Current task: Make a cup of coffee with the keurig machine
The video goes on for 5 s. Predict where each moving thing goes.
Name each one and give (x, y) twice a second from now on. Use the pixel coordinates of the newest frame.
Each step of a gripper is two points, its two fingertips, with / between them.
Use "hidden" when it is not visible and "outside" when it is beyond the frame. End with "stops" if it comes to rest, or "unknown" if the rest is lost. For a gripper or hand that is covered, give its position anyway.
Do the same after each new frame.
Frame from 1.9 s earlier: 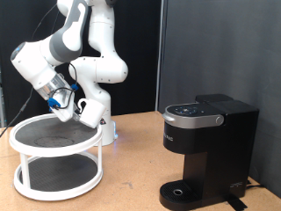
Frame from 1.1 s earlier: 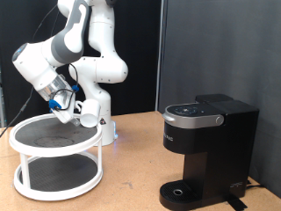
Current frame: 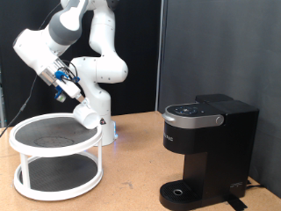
white mug: (86, 116) (85, 116) (68, 121) (65, 122) (63, 123) (63, 123) (63, 123) (81, 120) stops
gripper: (84, 102)/(86, 104) (90, 96)/(93, 99) (91, 90)/(99, 96) (93, 88)/(102, 95) (95, 86)/(103, 93) (91, 85)/(96, 93) (88, 85)/(89, 93) (86, 86)/(85, 92) (71, 81)/(65, 84) (61, 79)/(56, 83) (62, 83)/(58, 89)

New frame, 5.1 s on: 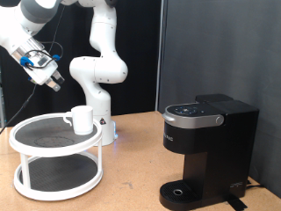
white mug: (81, 120) (81, 120) (81, 120) (81, 120) (81, 120) (81, 120) (80, 119) (80, 114) (77, 96) (91, 98) (108, 101)
gripper: (62, 83)/(59, 89) (66, 88)/(63, 95) (71, 100)/(69, 108) (72, 104)/(70, 112) (71, 107)/(68, 115) (69, 109)/(67, 115) (65, 115)/(65, 115) (65, 111)/(65, 111) (61, 94)/(61, 94) (72, 92)/(72, 92) (92, 97)/(92, 97)

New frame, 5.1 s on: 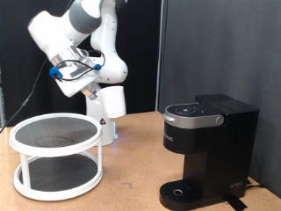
white mug: (112, 102) (126, 109) (134, 118) (137, 136) (142, 150) (152, 159) (166, 165) (177, 169) (176, 174) (177, 178) (176, 180)
gripper: (96, 98)/(96, 98) (116, 102)/(116, 102) (118, 109)/(118, 109) (122, 128)/(122, 128) (127, 142)/(127, 142) (134, 151)/(134, 151) (150, 156)/(150, 156) (159, 160)/(159, 160) (160, 165)/(160, 165) (160, 168)/(160, 168) (162, 164)/(160, 171)

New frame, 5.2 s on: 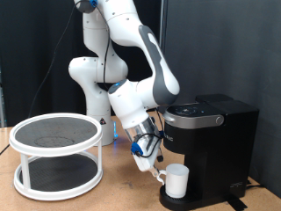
gripper: (161, 162)/(158, 172) (149, 151)/(146, 163) (150, 142)/(148, 154) (160, 123)/(162, 135) (160, 107)/(165, 117) (167, 91)/(172, 98) (173, 69)/(176, 73) (181, 51)/(186, 55) (196, 19)/(203, 25) (190, 40)/(198, 45) (181, 52)/(189, 57)

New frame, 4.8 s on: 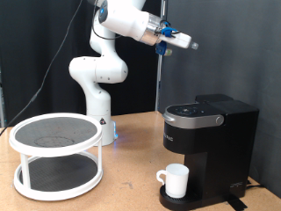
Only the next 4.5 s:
gripper: (185, 44)/(195, 47) (170, 65)/(178, 72) (167, 66)/(175, 72) (172, 64)/(183, 67) (178, 64)/(190, 68) (182, 71)/(196, 77) (181, 84)/(194, 92) (184, 93)/(186, 95) (185, 103)/(185, 103) (188, 108)/(188, 108)

